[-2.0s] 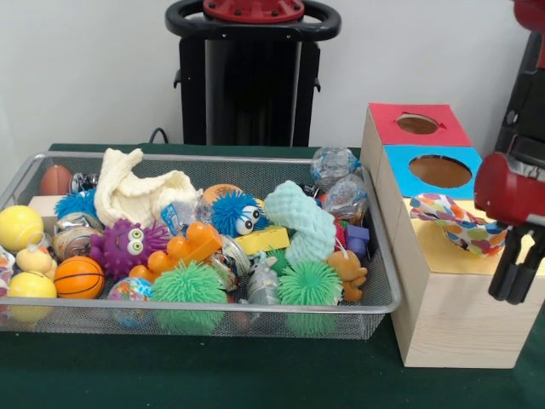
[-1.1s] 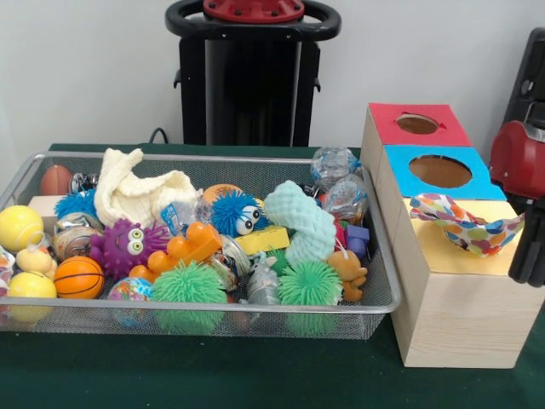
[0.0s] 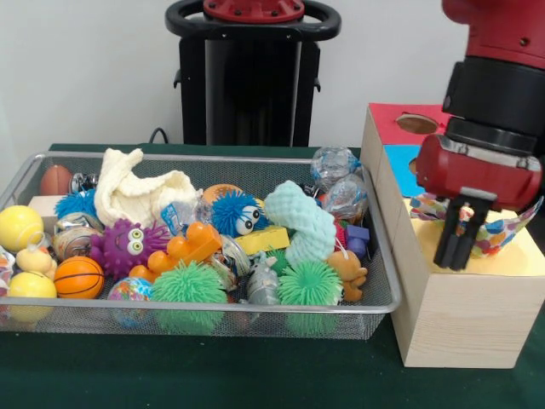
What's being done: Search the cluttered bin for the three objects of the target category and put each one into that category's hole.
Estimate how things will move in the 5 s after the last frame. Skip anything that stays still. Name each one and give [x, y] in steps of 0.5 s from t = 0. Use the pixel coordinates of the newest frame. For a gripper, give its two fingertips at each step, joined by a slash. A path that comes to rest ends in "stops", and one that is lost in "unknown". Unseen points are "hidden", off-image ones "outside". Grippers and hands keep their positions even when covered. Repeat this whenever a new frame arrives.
polka-dot cloth: [473, 223] [476, 215] [481, 203] [480, 203] [468, 214] [462, 218] stops
gripper: [444, 265]/[444, 265] [437, 218]/[437, 218] [464, 190]/[464, 190] [454, 192]/[454, 192] [387, 260]/[387, 260] [388, 266]/[388, 266] [375, 235]/[375, 235] [377, 199]/[377, 199] [364, 147]/[364, 147] [411, 117]/[411, 117] [472, 122]/[472, 122]

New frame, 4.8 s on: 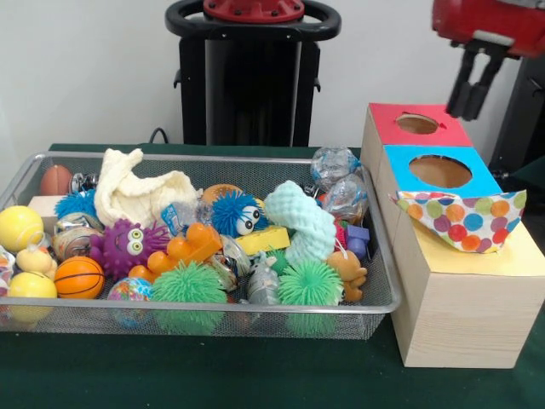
polka-dot cloth: [463, 219] [463, 219] [463, 219] [463, 219] [463, 219] [463, 219] [462, 219] [458, 220] [460, 219] [473, 215] [476, 216]
gripper: [448, 115]/[448, 115] [471, 138]/[471, 138] [474, 165]/[474, 165] [473, 168]/[473, 168] [471, 168]/[471, 168] [468, 170]/[468, 170] [450, 196]/[450, 196] [434, 205]/[434, 205] [451, 224]/[451, 224] [510, 240]/[510, 240] [527, 246]/[527, 246]

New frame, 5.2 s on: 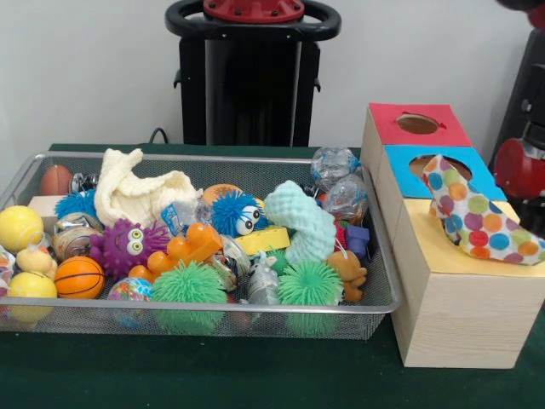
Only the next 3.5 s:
polka-dot cloth: [477, 216] [466, 218] [451, 214] [458, 215] stops
gripper: [517, 258]/[517, 258] [481, 261]/[481, 261] [479, 250]/[460, 248] [482, 242]/[447, 238] [480, 239]/[446, 235] [467, 239]/[450, 237] [454, 239]/[454, 239] [453, 247]/[453, 247]

